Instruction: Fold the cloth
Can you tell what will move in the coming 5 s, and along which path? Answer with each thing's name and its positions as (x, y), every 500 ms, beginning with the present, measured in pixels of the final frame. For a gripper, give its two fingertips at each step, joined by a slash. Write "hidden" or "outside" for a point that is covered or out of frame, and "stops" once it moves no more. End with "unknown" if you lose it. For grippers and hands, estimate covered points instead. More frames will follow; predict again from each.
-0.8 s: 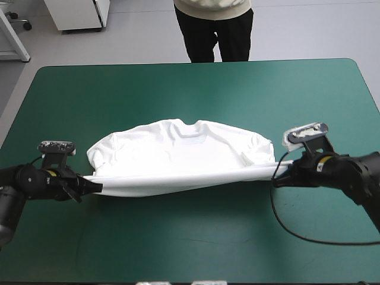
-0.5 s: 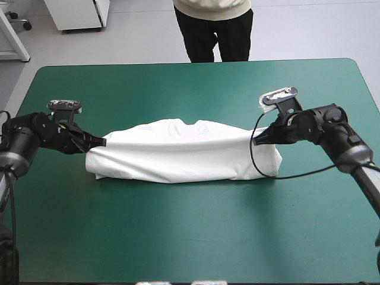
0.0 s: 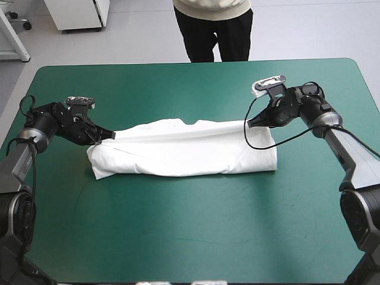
white shirt: (183, 150) (183, 149) (183, 148) (183, 148) (183, 148) (183, 148) (183, 148) (182, 148) (170, 147) (156, 148) (144, 151)
left gripper: (115, 136)/(113, 134) (117, 126)/(111, 118) (174, 139)/(170, 131) (192, 148)/(188, 144) (193, 149)/(189, 146) (193, 149)/(189, 146) (193, 149)/(189, 146) (192, 146)/(187, 142) (147, 135)/(140, 121) (102, 128)/(92, 105) (95, 138)/(83, 116)
right gripper: (248, 124)/(249, 122) (265, 112)/(276, 101) (287, 141)/(292, 135) (281, 142)/(292, 147) (274, 143)/(284, 148) (268, 145)/(274, 149) (262, 148)/(265, 150) (253, 134)/(256, 137) (216, 128)/(219, 131) (168, 131)/(171, 134) (123, 146)/(126, 148)

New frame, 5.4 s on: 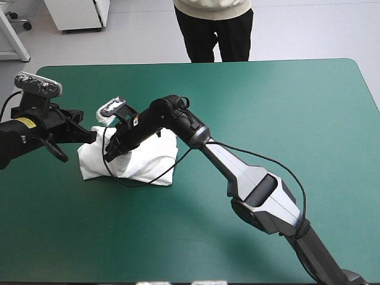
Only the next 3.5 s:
white shirt: (129, 156) (129, 154) (129, 154) (129, 154) (136, 154) (204, 152) (272, 151) (306, 150)
right gripper: (104, 157)/(107, 160) (139, 144)/(158, 141) (178, 150)/(192, 151) (172, 150)/(180, 152) (172, 150)/(175, 153) (236, 146)/(238, 148) (299, 142)/(302, 144) (332, 140)/(335, 142)

